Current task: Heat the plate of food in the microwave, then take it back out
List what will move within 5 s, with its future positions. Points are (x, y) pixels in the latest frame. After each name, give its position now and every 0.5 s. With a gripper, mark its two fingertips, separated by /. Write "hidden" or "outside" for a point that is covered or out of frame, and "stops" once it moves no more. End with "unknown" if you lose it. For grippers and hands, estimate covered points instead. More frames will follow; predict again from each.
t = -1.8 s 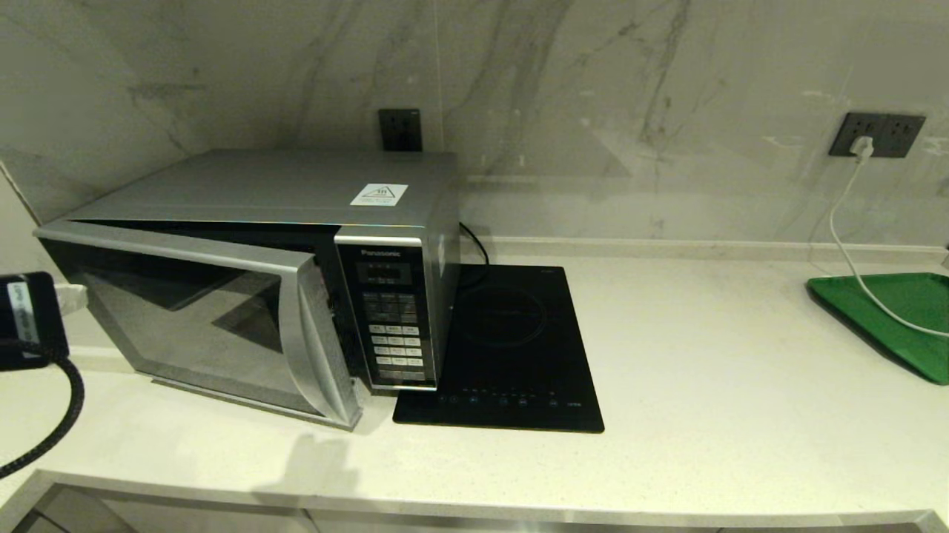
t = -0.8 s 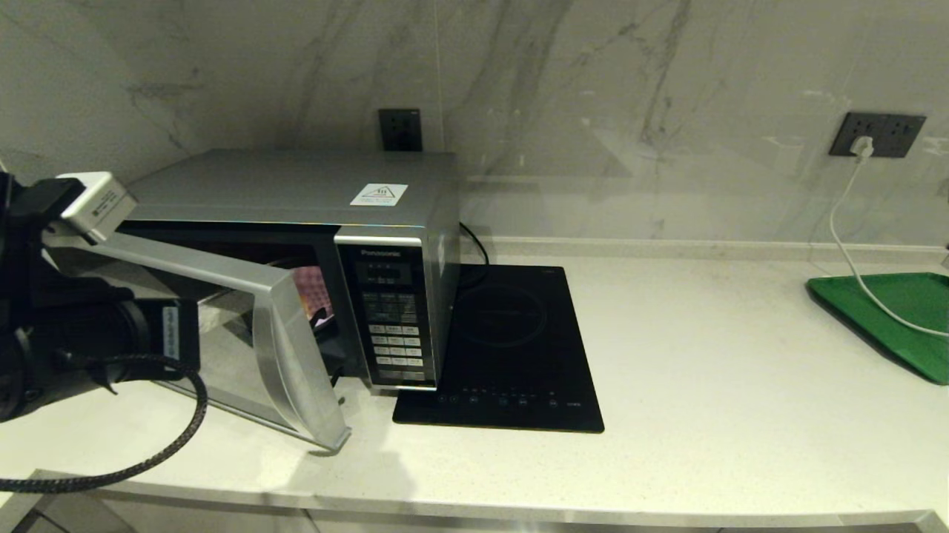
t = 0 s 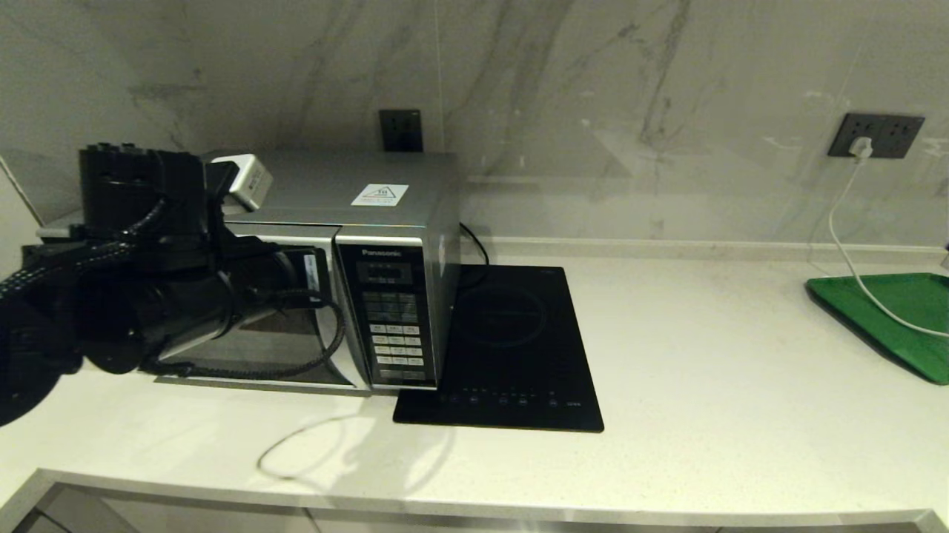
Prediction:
robot's left gripper: (325, 255)/(327, 255) (327, 287)/(329, 287) (298, 397)/(300, 397) (348, 399)/(349, 400) (413, 407)/(414, 407) (406, 387)/(407, 388) (407, 380)/(409, 381) (412, 376)/(414, 377) (415, 374)/(416, 374) (411, 382)/(412, 383) (377, 400)/(379, 401)

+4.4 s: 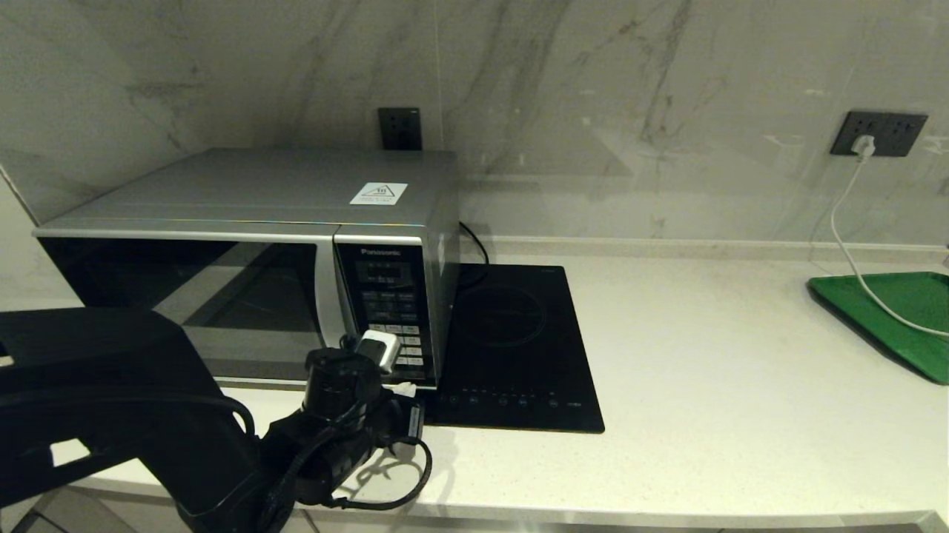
robot's left gripper: (412, 382)/(413, 382) (389, 397)/(391, 397) (304, 372)/(306, 373) (20, 428)/(23, 429) outside outside outside outside (186, 359)/(204, 357) (284, 304)/(288, 303) (297, 319)/(300, 327)

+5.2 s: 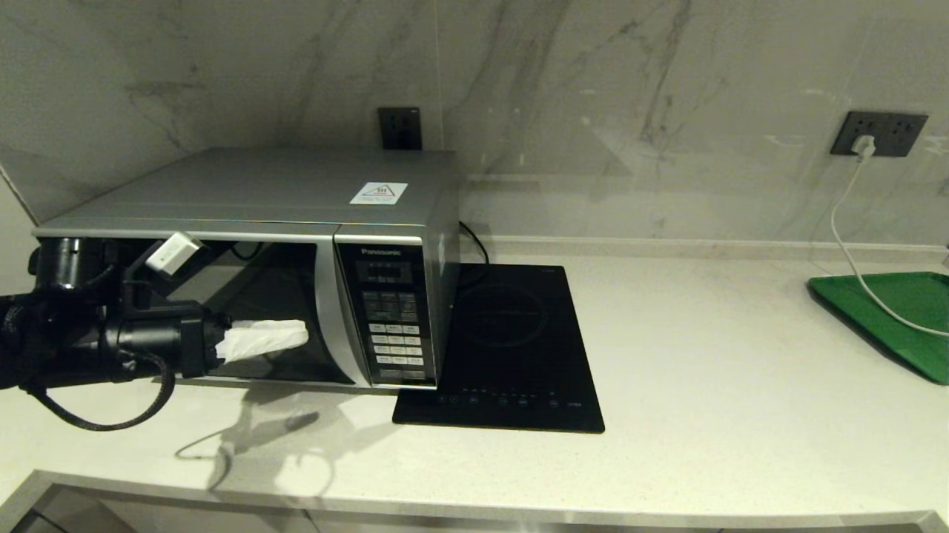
robot's left gripper: (304, 322)/(308, 331) (318, 319)/(323, 333) (324, 326)/(330, 350) (329, 329)/(334, 353) (338, 328)/(341, 359) (354, 336)/(357, 368) (336, 351)/(340, 369) (314, 347)/(320, 364) (323, 331)/(328, 356) (356, 340)/(360, 371) (355, 353)/(357, 385)

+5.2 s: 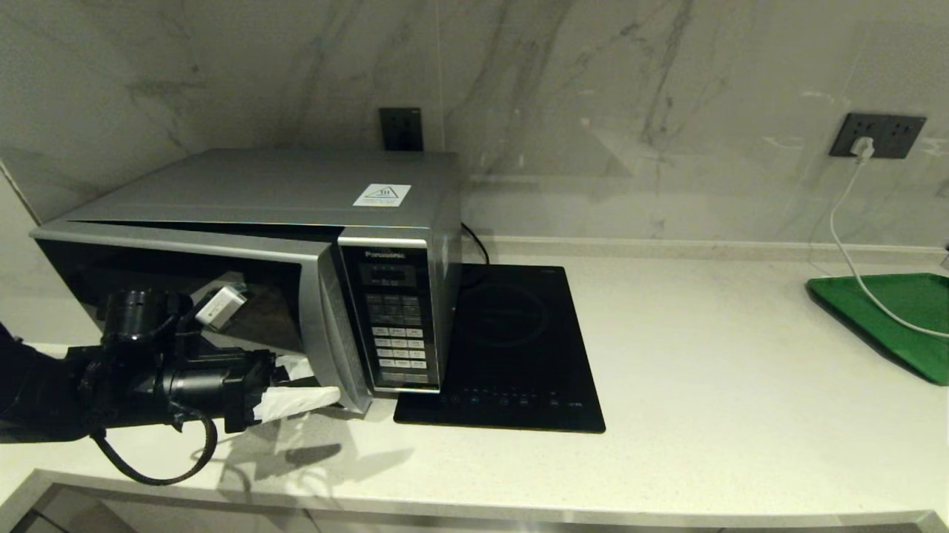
silver microwave door: (212, 315) (209, 315) (211, 315) (211, 315) (211, 315) (211, 315) (211, 315) (211, 315) (203, 325) (195, 337) (136, 376)
robot's left gripper: (349, 362)/(345, 395) (289, 364)/(297, 391) (127, 396)/(180, 411) (9, 297)/(97, 330) outside/(111, 196) (118, 162)/(191, 172) (223, 189)/(226, 189) (273, 199)/(275, 199) (298, 220)/(300, 221) (276, 249)/(278, 250) (148, 287)/(151, 288)

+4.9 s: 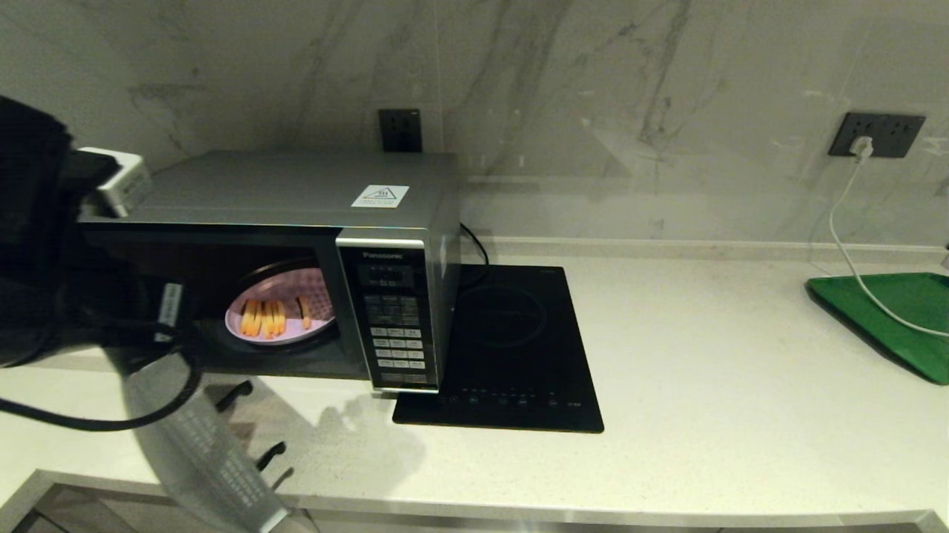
silver microwave door: (147, 375) (68, 388) (46, 381) (40, 374) stops
robot's left gripper: (176, 286)/(179, 286) outside outside (172, 341)/(174, 339) (211, 342)/(227, 306) (229, 362)/(253, 302) (248, 383)/(274, 319) (259, 385)/(285, 320) (262, 392)/(288, 327) (268, 373)/(281, 342) (269, 352)/(271, 347)

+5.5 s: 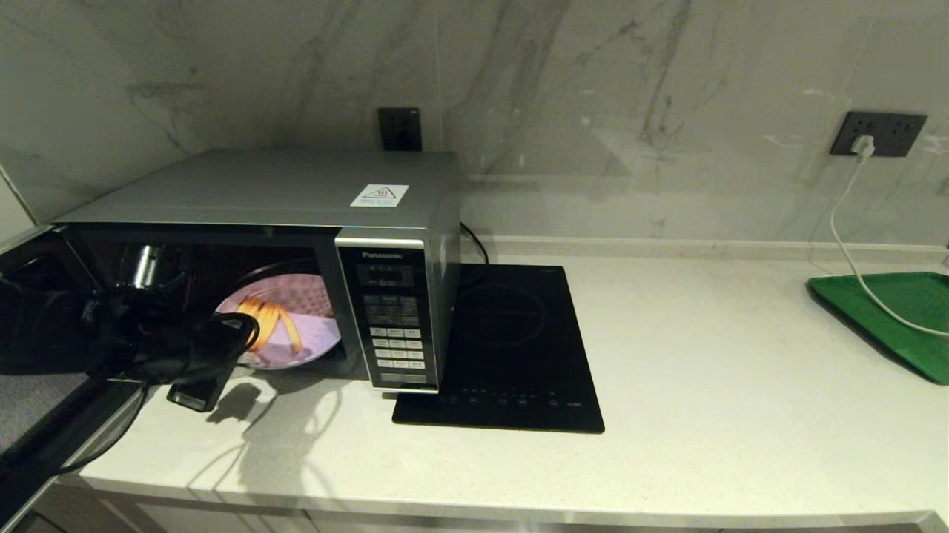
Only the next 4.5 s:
purple plate of fries: (279, 321) (240, 364) (221, 413) (256, 462) (335, 492) (433, 485) (508, 477) (534, 465) (534, 451) (534, 449)
robot's left gripper: (253, 360)/(255, 355) (172, 423)/(175, 420) (151, 456)/(153, 452) (161, 510)/(164, 507) (242, 526)/(245, 524) (351, 498)/(355, 496) (436, 471)/(439, 470) (464, 456)/(467, 455) (461, 441)/(470, 437) (436, 449)/(484, 428)

